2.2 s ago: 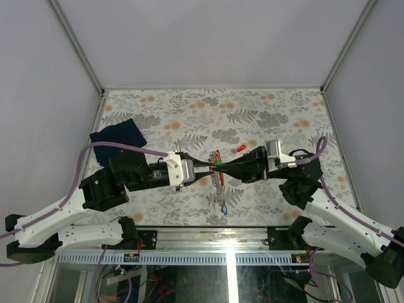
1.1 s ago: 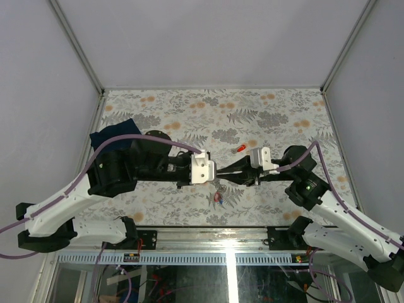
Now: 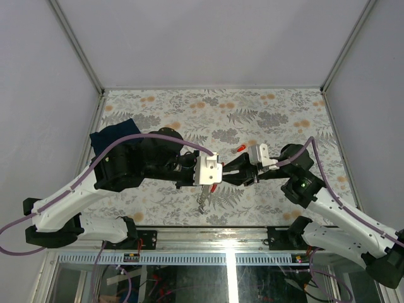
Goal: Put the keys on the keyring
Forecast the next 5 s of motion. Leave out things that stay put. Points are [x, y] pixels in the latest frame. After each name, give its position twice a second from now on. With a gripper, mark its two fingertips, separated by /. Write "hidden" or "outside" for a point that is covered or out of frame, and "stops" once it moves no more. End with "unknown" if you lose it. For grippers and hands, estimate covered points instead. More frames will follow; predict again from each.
keyring bunch with coloured tags and chain: [210, 186] [211, 184] [212, 184] [213, 183] [214, 182] [215, 181] [216, 173] [216, 180] [214, 175] [216, 167] [222, 171]
robot's left gripper: [210, 175]/[210, 175] [210, 174]/[210, 175] [210, 174]/[210, 174] [204, 167]/[204, 170] [206, 163]/[207, 166] [207, 161]/[208, 164] [208, 161]/[208, 164] [207, 159]/[208, 163] [204, 162]/[206, 167] [199, 156]/[202, 161] [170, 141]/[177, 143]
robot's right gripper: [212, 177]/[211, 172] [210, 178]/[210, 173] [209, 176]/[209, 176] [211, 176]/[211, 176] [212, 179]/[212, 179] [215, 176]/[215, 176] [218, 170]/[218, 170] [217, 171]/[217, 171] [217, 170]/[217, 170] [220, 164]/[220, 164] [225, 166]/[225, 166]

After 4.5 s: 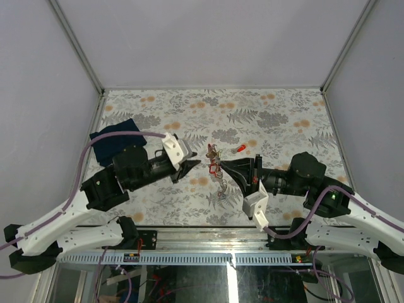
keyring bunch with coloured tags and chain: [216, 167] [223, 172] [226, 177] [225, 180] [225, 182] [224, 184] stops
robot's left gripper: [198, 154]/[201, 159] [170, 142]/[177, 143] [167, 151]/[179, 151] [163, 156]/[174, 156] [150, 159]/[161, 158] [153, 164]/[160, 162] [155, 164]/[161, 162] [155, 160]/[161, 159] [156, 161]/[162, 160] [157, 164]/[163, 163] [160, 165]/[161, 165]
robot's right gripper: [220, 164]/[220, 164] [225, 166]/[225, 166] [228, 172]/[228, 172] [227, 176]/[227, 176] [226, 178]/[226, 178] [226, 180]/[226, 180] stops

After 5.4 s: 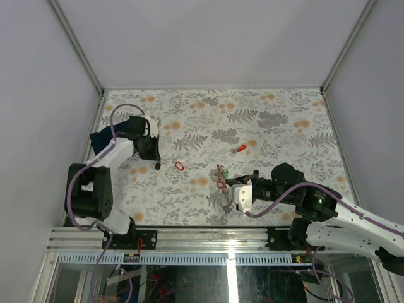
keyring bunch with coloured tags and chain: [223, 185] [216, 190] [213, 191] [217, 182] [216, 177] [214, 176] [216, 184] [214, 181] [213, 185] [214, 189] [216, 186]
key with black tag: [158, 164] [183, 151] [196, 163] [200, 172] [203, 175] [207, 177] [208, 176] [208, 177] [210, 178] [210, 181] [211, 183]
robot's left gripper: [160, 158]/[160, 158] [184, 139]/[185, 140] [201, 160]/[201, 161] [204, 170]/[204, 170] [208, 174]/[208, 174] [210, 175]/[210, 175] [212, 175]/[212, 175] [212, 174]/[212, 175] [213, 176]/[213, 176] [215, 177]/[215, 178] [215, 181]/[215, 181]
robot's right gripper: [226, 181]/[226, 181] [221, 186]/[221, 186] [217, 187]/[217, 187] [218, 174]/[218, 174] [216, 171]/[216, 171] [216, 173]/[216, 173] [215, 173]/[215, 173] [217, 177]/[217, 177] [218, 180]/[218, 180] [217, 182]/[217, 182] [217, 183]/[217, 183]

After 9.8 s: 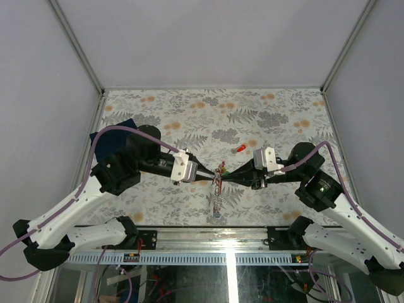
keyring bunch with coloured tags and chain: [219, 185] [219, 184] [219, 183] [220, 180] [221, 175] [224, 166] [231, 160] [238, 161] [239, 162] stops
key with black tag: [214, 181] [215, 182] [216, 181] [217, 179] [216, 202] [213, 255] [213, 285] stops
robot's left gripper: [215, 176]/[215, 179] [216, 177]/[215, 179] [215, 177]/[215, 178] [214, 175]/[214, 176] [214, 174]/[214, 175] [214, 174]/[214, 174] [209, 162]/[211, 169] [192, 147]/[201, 152] [167, 153]/[177, 153] [171, 158]/[179, 159] [171, 160]/[177, 161]
robot's right gripper: [221, 178]/[221, 178] [221, 177]/[221, 177] [221, 176]/[221, 176] [221, 172]/[221, 172] [223, 165]/[223, 165] [226, 157]/[226, 157] [237, 148]/[237, 148] [243, 149]/[243, 149] [243, 151]/[243, 151] [242, 153]/[242, 153] [242, 154]/[242, 154]

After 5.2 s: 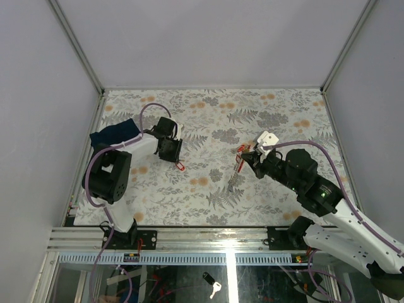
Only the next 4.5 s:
keyring bunch with coloured tags and chain: [239, 164] [240, 164] [238, 166] [230, 174] [216, 180] [214, 170] [213, 172] [214, 181] stops
key with red and white tag: [179, 165] [177, 165] [182, 160] [188, 159] [192, 164] [195, 174] [206, 175] stops
robot's left gripper: [172, 160]/[177, 161] [176, 160]/[176, 160] [176, 153]/[176, 153] [190, 149]/[190, 150] [191, 161]/[191, 162] [195, 169]/[195, 169] [208, 171]/[208, 172] [210, 168]/[210, 168] [212, 170]/[212, 171] [213, 171]/[213, 172]
robot's right gripper: [242, 155]/[242, 155] [242, 155]/[242, 155] [243, 155]/[243, 155] [231, 166]/[231, 166] [217, 173]/[217, 173] [216, 161]/[216, 161] [215, 162]/[215, 162] [215, 172]/[215, 172] stops

